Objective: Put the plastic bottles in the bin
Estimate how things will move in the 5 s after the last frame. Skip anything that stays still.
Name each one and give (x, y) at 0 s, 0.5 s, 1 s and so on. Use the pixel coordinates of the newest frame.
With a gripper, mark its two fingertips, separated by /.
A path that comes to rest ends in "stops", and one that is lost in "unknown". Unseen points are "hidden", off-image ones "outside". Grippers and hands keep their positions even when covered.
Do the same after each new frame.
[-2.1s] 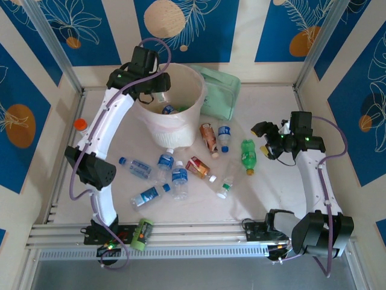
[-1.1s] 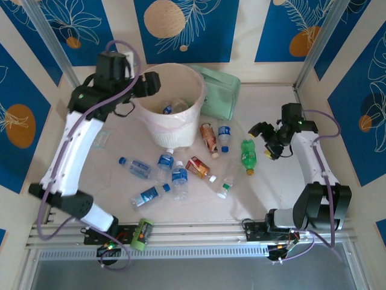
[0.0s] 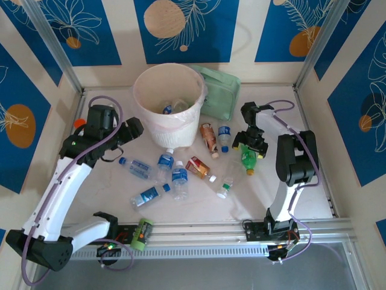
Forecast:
clear bottle with pale label: (177, 108) (177, 108) (177, 108) (177, 108) (177, 108) (177, 108) (177, 108) (178, 105) (180, 100) stops
green bottle with yellow cap: (249, 156) (248, 156) (248, 156) (253, 148) (235, 121) (211, 88) (184, 101) (174, 109) stops
robot's left gripper: (121, 135)/(138, 126) (123, 139)/(140, 131) (124, 146)/(140, 136) (124, 148)/(139, 138) (125, 150)/(140, 140) (125, 151)/(140, 141) (120, 163)/(137, 151) (121, 176)/(136, 161) (128, 175)/(141, 161) (132, 175)/(143, 163) (132, 172)/(142, 162)
robot's right gripper: (240, 151)/(258, 156) (241, 157)/(257, 159) (243, 158)/(257, 160) (247, 145)/(260, 149) (227, 119)/(240, 123) (202, 84)/(214, 89) (177, 76)/(191, 82) (175, 80)/(192, 86) (195, 119)/(212, 121) (203, 126)/(220, 129) (208, 122)/(225, 127)

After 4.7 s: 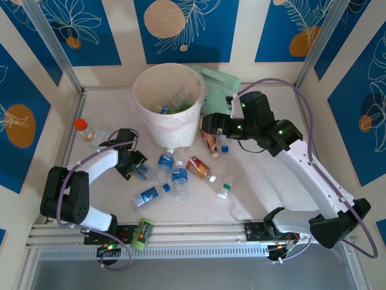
blue-tinted bottle with blue cap: (139, 169) (139, 168) (139, 167) (140, 166) (133, 152) (120, 129) (137, 89) (161, 85) (173, 102) (179, 106) (178, 105)
robot's left gripper: (132, 174)/(143, 164) (131, 170)/(140, 160) (128, 170)/(141, 158) (132, 167)/(142, 158) (129, 162)/(138, 154) (111, 125)/(121, 117) (132, 81)/(141, 73) (155, 77)/(165, 70) (156, 83)/(170, 73) (149, 82)/(165, 74) (141, 115)/(156, 109)
robot's right gripper: (203, 124)/(220, 127) (214, 121)/(231, 126) (221, 120)/(237, 128) (223, 123)/(238, 130) (227, 126)/(242, 135) (235, 131)/(249, 142) (234, 137)/(247, 148) (231, 147)/(246, 157) (233, 156)/(248, 166) (227, 165)/(245, 172) (226, 166)/(243, 172)

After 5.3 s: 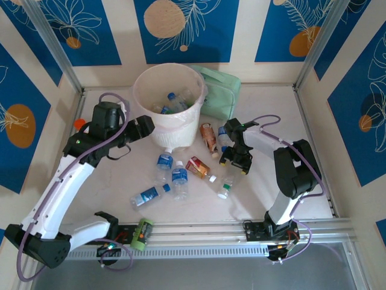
clear bottle with green label: (229, 179) (230, 178) (224, 132) (202, 104) (179, 102) (167, 107) (164, 108) stops
blue-label bottle with white cap: (164, 166) (164, 166) (164, 166) (164, 166) (164, 166) (164, 166) (163, 167) (162, 167) (157, 166) (139, 138) (151, 87)
robot's left gripper: (135, 130)/(151, 123) (136, 142)/(151, 136) (136, 151)/(151, 145) (144, 162)/(160, 157) (147, 166)/(164, 159) (150, 165)/(166, 158) (153, 166)/(169, 161) (156, 168)/(169, 166) (152, 164)/(164, 162) (128, 145)/(142, 143) (142, 77)/(156, 73)
robot's right gripper: (227, 166)/(242, 172) (230, 166)/(241, 170) (228, 120)/(239, 127) (207, 79)/(216, 86) (180, 67)/(193, 76) (182, 77)/(198, 86) (213, 118)/(228, 126) (228, 139)/(242, 151) (231, 136)/(244, 148) (236, 134)/(247, 146) (236, 135)/(247, 147)

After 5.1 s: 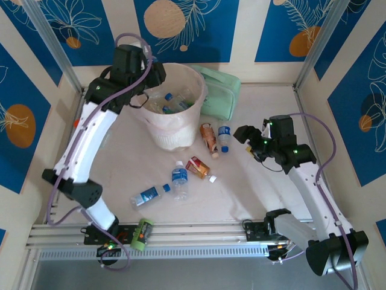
blue-label bottle with white cap: (154, 79) (158, 80) (168, 101) stops
blue-label bottle with blue cap: (224, 135) (224, 135) (224, 135) (224, 135) (224, 135) (224, 135) (224, 135) (227, 134) (230, 118) (213, 86) (184, 89)
robot's left gripper: (146, 74)/(159, 70) (151, 79)/(164, 74) (147, 79)/(165, 73) (127, 116)/(145, 111) (125, 144)/(142, 138) (127, 149)/(143, 143) (127, 150)/(143, 144) (128, 150)/(143, 144) (128, 153)/(144, 147) (131, 164)/(147, 159) (135, 175)/(153, 171)
robot's right gripper: (236, 136)/(248, 148) (236, 141)/(248, 153) (234, 142)/(247, 153) (228, 137)/(243, 147) (224, 130)/(240, 137) (219, 131)/(235, 136) (219, 136)/(234, 140) (222, 139)/(234, 141) (226, 120)/(238, 123) (204, 84)/(217, 88) (182, 73)/(199, 79)

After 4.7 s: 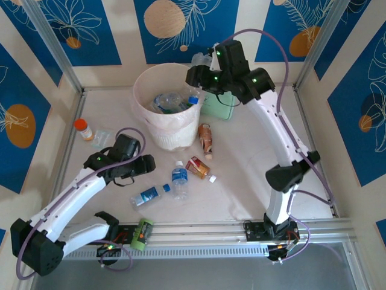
blue-label bottle with blue cap: (198, 77) (172, 100) (167, 105) stops
square bottle with flower label: (149, 196) (149, 196) (149, 196) (149, 196) (148, 198) (150, 194) (141, 158) (149, 98) (159, 85) (168, 85) (169, 85)
robot's left gripper: (135, 169)/(151, 165) (135, 181)/(154, 177) (138, 188)/(160, 188) (139, 193)/(161, 196) (141, 194)/(159, 197) (147, 192)/(158, 194) (140, 154)/(153, 154) (141, 84)/(155, 82) (140, 75)/(160, 68) (126, 92)/(145, 85) (119, 143)/(136, 134)
robot's right gripper: (190, 78)/(202, 82) (186, 78)/(204, 84) (203, 89)/(221, 95) (223, 105)/(241, 115) (227, 107)/(244, 118) (231, 118)/(247, 128) (232, 119)/(247, 129) (223, 132)/(239, 141) (220, 138)/(236, 146) (210, 139)/(227, 147) (203, 134)/(219, 142)

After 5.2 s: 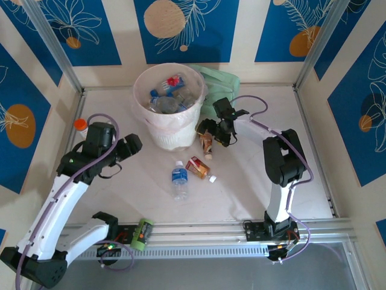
brown coffee bottle: (206, 140) (208, 141) (215, 143) (221, 136) (218, 101) (189, 80) (178, 98) (176, 101) stops
robot's left gripper: (121, 151)/(137, 142) (126, 163)/(142, 153) (129, 164)/(143, 155) (129, 165)/(143, 155) (129, 165)/(143, 155) (129, 165)/(143, 155) (129, 165)/(144, 156) (148, 173)/(166, 168) (162, 184)/(182, 181) (170, 183)/(188, 182) (174, 185)/(187, 184)
robot's right gripper: (202, 134)/(218, 142) (205, 136)/(219, 144) (212, 139)/(223, 145) (220, 135)/(230, 141) (219, 89)/(229, 95) (185, 72)/(195, 77) (182, 78)/(200, 85) (202, 90)/(220, 97) (224, 136)/(241, 144) (224, 140)/(240, 148) (228, 142)/(244, 151)

